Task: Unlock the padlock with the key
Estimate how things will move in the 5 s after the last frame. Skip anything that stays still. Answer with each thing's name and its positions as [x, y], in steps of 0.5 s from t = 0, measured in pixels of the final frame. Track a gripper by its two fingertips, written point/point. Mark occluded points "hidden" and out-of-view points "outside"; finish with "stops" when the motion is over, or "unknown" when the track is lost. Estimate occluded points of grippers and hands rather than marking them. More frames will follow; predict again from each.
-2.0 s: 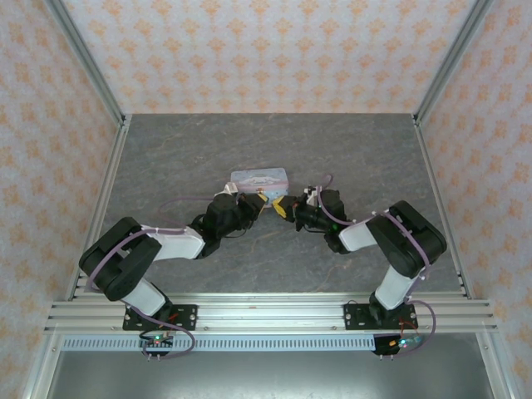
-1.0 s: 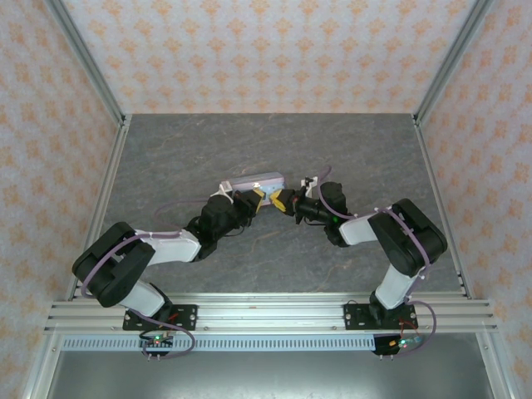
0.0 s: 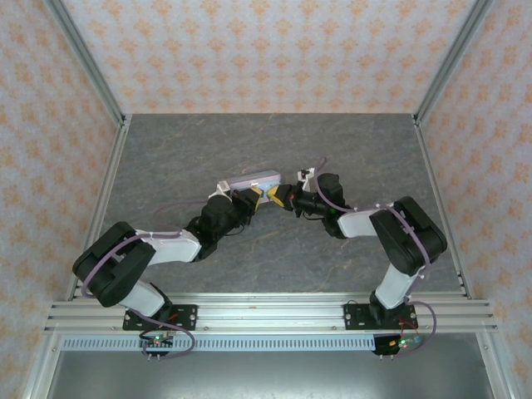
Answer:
blue and pink cartoon tin box: [251, 189] [252, 189] [253, 188] [259, 190] [267, 195] stops
small teal padlock: [257, 191] [257, 191] [258, 191] [263, 196] [269, 205] [269, 209] stops
small metal key: [266, 193] [265, 192] [265, 193] [270, 199] [277, 209] [278, 214] [277, 216] stops
robot's left gripper: [261, 194]/[261, 194] [262, 195]/[262, 194] [263, 194]/[263, 193] [265, 197]/[265, 197] [273, 209]/[273, 209] [272, 212]/[272, 211] [273, 213]/[273, 212] [273, 214]/[274, 213] [274, 213]/[274, 212] [272, 213]/[273, 212] [270, 217]/[271, 217]
robot's right gripper: [270, 193]/[270, 193] [270, 192]/[270, 192] [266, 192]/[266, 192] [268, 193]/[272, 204] [280, 201]/[288, 212] [289, 215]/[301, 217] [282, 224]/[292, 219] [279, 225]/[288, 219] [278, 222]/[286, 217] [280, 216]/[280, 216] [280, 216]/[298, 212]

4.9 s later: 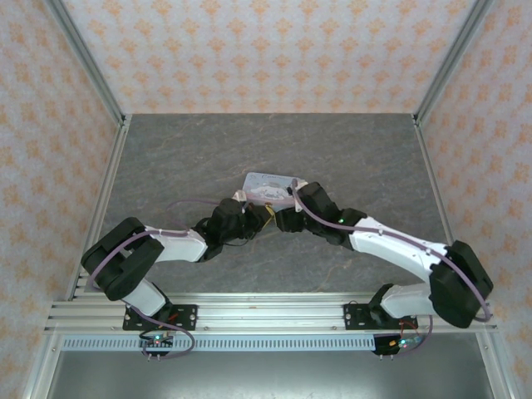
blue and pink cartoon tin box: [271, 197] [269, 198] [268, 198] [267, 195] [269, 190] stops
small teal padlock: [269, 211] [269, 217] [269, 223] [270, 222] [273, 217] [272, 217] [271, 217] [270, 216] stops
small metal key: [275, 219] [275, 224] [274, 230] [275, 230] [275, 226] [275, 227] [275, 226] [274, 226] [272, 226] [269, 226] [267, 224]
robot's left gripper: [272, 214]/[272, 214] [264, 226]/[270, 221] [239, 230]/[260, 216] [221, 210]/[247, 199] [214, 200]/[241, 189] [228, 192]/[255, 183] [233, 197]/[260, 189] [238, 197]/[263, 187] [238, 199]/[263, 188] [239, 199]/[263, 189] [237, 193]/[262, 183]
robot's right gripper: [279, 216]/[294, 211] [274, 218]/[299, 220] [264, 213]/[284, 223] [260, 207]/[280, 218] [271, 193]/[292, 204] [278, 218]/[291, 223] [274, 219]/[282, 222] [270, 217]/[279, 220] [269, 217]/[273, 219] [273, 221]/[274, 221] [272, 220]/[280, 223]

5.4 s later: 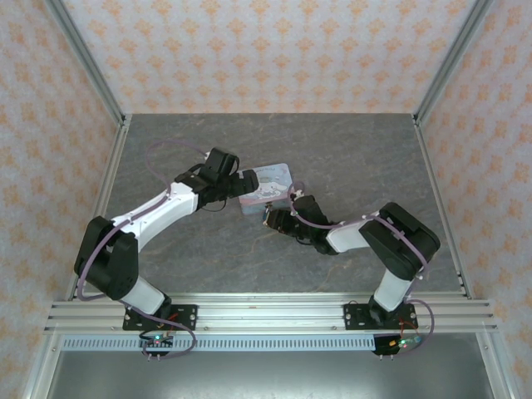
small teal padlock: [267, 215] [267, 215] [268, 214] [269, 214] [271, 214] [274, 213] [277, 212] [283, 209] [290, 207] [296, 214] [303, 222]
small metal key: [266, 224] [266, 223] [266, 223] [267, 224] [269, 224] [270, 225] [272, 222] [276, 217] [283, 213] [289, 218] [294, 225]
robot's left gripper: [225, 190]/[252, 182] [224, 200]/[250, 194] [229, 200]/[253, 193] [231, 200]/[255, 193] [233, 201]/[256, 193] [235, 203]/[257, 195] [237, 205]/[259, 196] [237, 205]/[259, 196] [239, 204]/[260, 195] [237, 205]/[260, 196] [226, 204]/[252, 196]
robot's right gripper: [268, 218]/[276, 220] [266, 215]/[273, 217] [265, 214]/[271, 216] [267, 214]/[270, 215] [272, 215]/[272, 215] [275, 215]/[275, 215] [277, 214]/[277, 214] [284, 210]/[284, 210] [289, 206]/[289, 206] [296, 213]/[296, 213] [309, 229]/[314, 234]

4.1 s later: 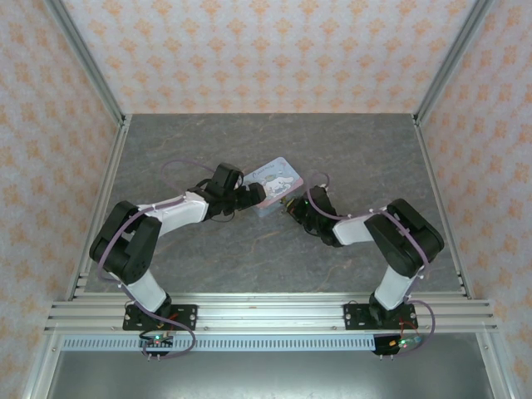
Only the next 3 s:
small teal padlock: [291, 207] [298, 215] [304, 224] [311, 232] stops
small metal key: [284, 212] [290, 219] [295, 226] [301, 234] stops
robot's left gripper: [239, 204]/[261, 195] [235, 206]/[259, 196] [223, 203]/[250, 194] [192, 193]/[222, 184] [145, 192]/[178, 184] [143, 196]/[172, 187] [157, 189]/[186, 185]
robot's right gripper: [291, 206]/[291, 206] [298, 215]/[298, 215] [312, 230]/[320, 238] [327, 208]/[348, 225] [368, 170]/[399, 183] [367, 187]/[396, 196] [363, 180]/[391, 187]

